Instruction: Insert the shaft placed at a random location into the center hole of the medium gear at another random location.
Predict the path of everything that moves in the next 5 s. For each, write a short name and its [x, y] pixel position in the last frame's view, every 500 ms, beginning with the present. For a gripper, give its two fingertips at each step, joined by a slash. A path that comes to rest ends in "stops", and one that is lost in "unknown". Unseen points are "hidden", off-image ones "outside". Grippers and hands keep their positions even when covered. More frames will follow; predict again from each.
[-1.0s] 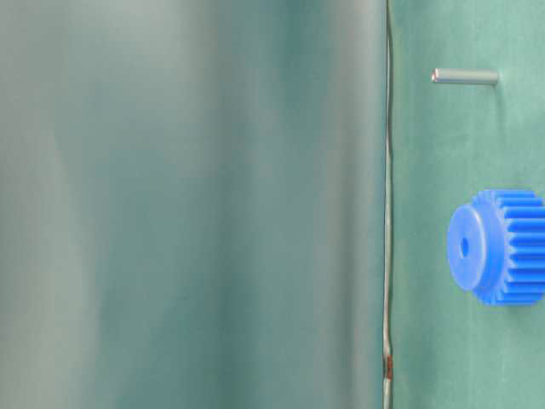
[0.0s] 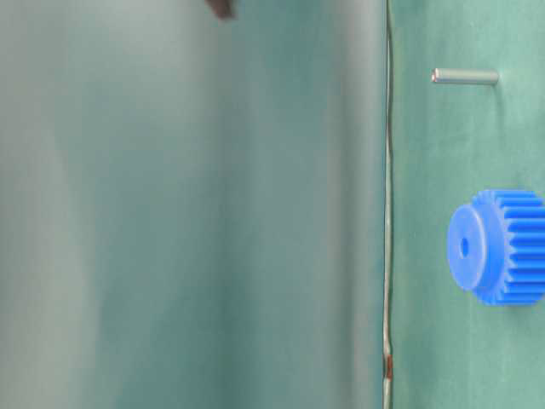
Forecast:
metal shaft: [465, 77] [465, 77] [465, 77] [466, 77] [413, 82] [370, 111] [365, 161] [376, 230] [408, 254] [431, 257] [419, 256]
black robot gripper: [227, 16]/[221, 12] [386, 58]/[368, 58] [430, 77]/[414, 74] [448, 86]/[438, 82] [391, 90]/[385, 86] [347, 119]/[342, 115] [340, 169]/[336, 164] [350, 240]/[345, 235] [382, 265]/[377, 259] [405, 269]/[400, 263] [393, 268]/[389, 262]

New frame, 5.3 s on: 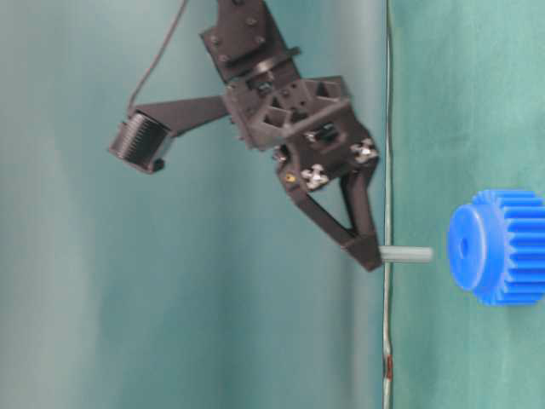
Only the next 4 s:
metal shaft: [399, 254] [415, 247] [409, 247] [397, 248] [396, 249] [440, 249] [465, 248] [479, 247] hidden
black robot gripper: [373, 265]/[369, 259] [390, 257]/[385, 251] [383, 258]/[379, 252] [371, 260]/[366, 254] [370, 263]/[366, 256] [414, 263]/[409, 256] [440, 260]/[435, 254] [459, 260]/[446, 249] [465, 263]/[439, 245]

